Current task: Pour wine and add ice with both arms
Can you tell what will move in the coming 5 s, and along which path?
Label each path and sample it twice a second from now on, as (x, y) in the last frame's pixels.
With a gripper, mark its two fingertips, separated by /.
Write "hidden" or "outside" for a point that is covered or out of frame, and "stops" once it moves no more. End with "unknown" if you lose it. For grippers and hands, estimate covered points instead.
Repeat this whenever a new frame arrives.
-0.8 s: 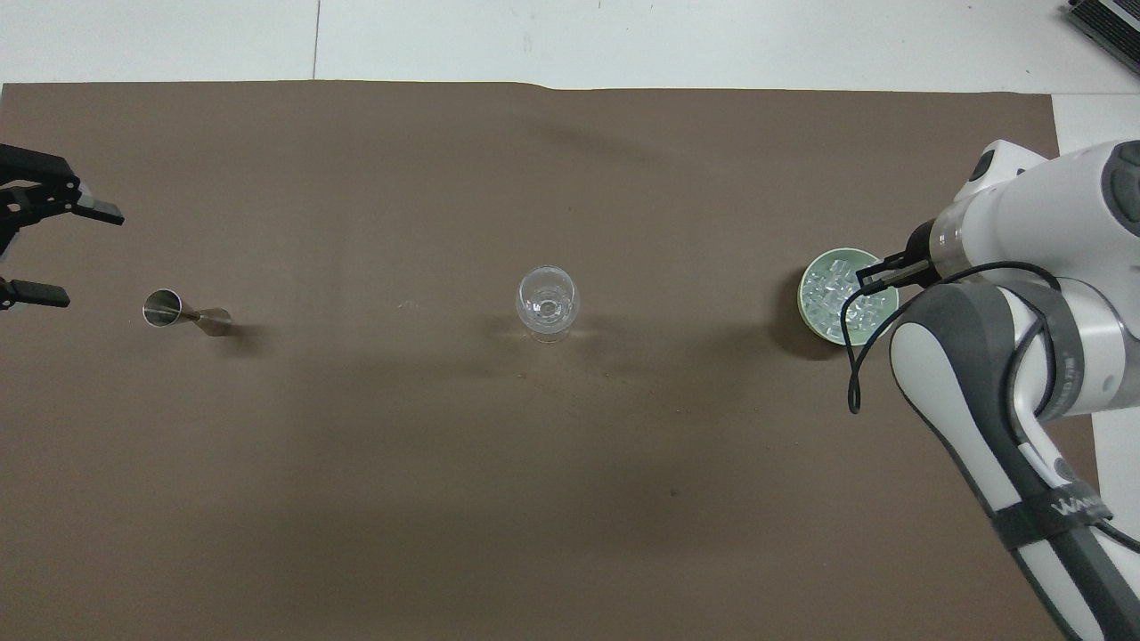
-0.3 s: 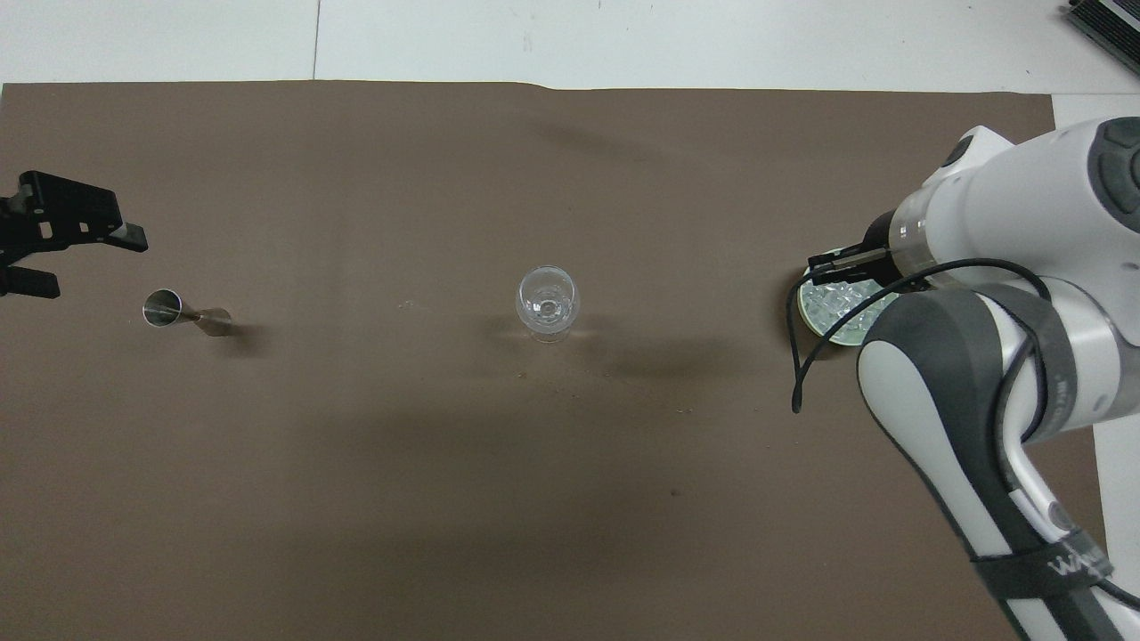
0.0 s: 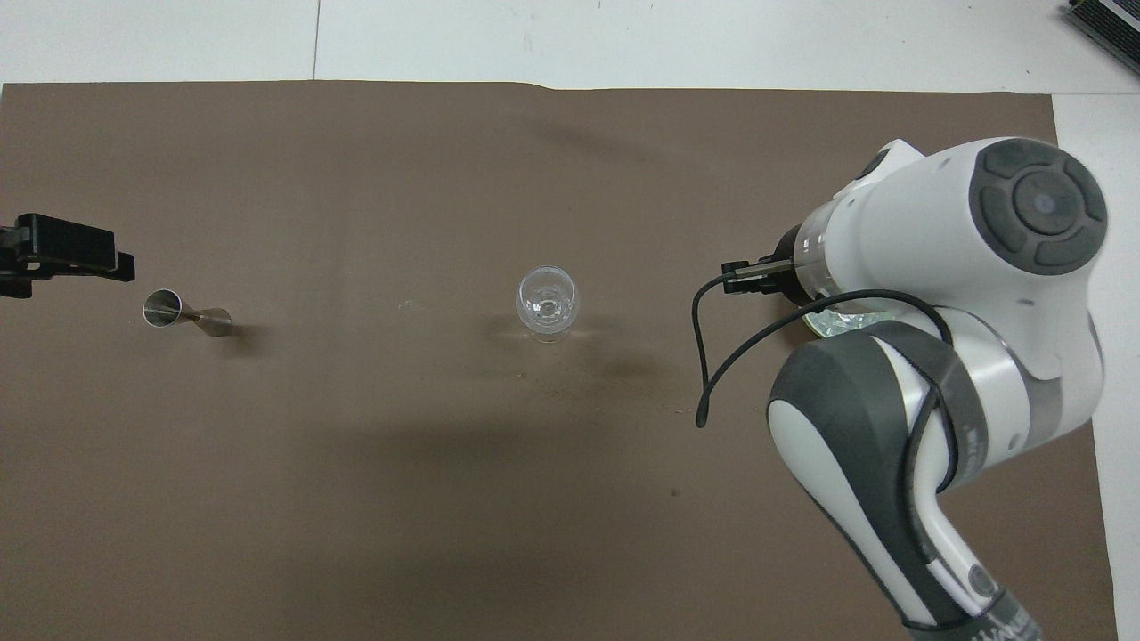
robot's left gripper: (127, 267)/(31, 285) (90, 280)/outside (85, 303)/outside (71, 299)/outside (60, 307)/outside stops
robot's right gripper: (770, 279)/(749, 282) (690, 291)/(668, 291) (612, 285)/(590, 283) (594, 280)/(572, 279) (568, 282)/(546, 280) (564, 284)/(542, 283) (560, 280)/(539, 279) (552, 285)/(531, 284) (556, 287)/(528, 286) (567, 287)/(517, 286) (572, 287)/(513, 285)

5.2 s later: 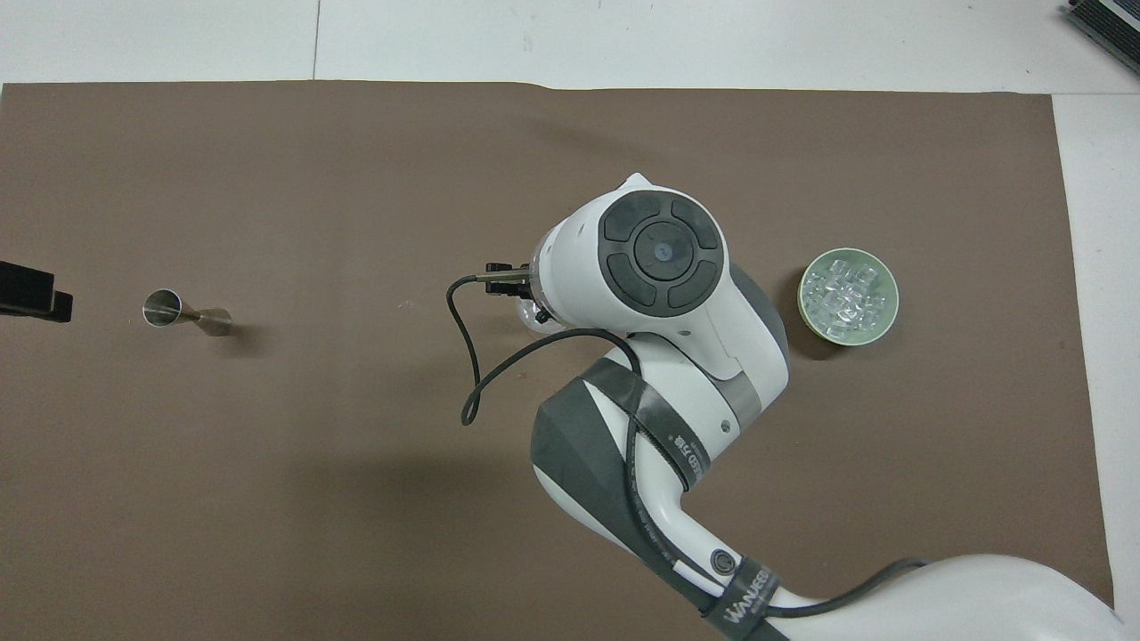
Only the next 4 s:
robot's right gripper: (572, 287)/(514, 285) (598, 263)/(518, 262) (687, 227)/(601, 222) (822, 222)/(732, 205) (937, 238)/(839, 213) (1028, 257)/(924, 232) outside/(1031, 272) outside/(1057, 297) (1119, 315)/(1014, 301)

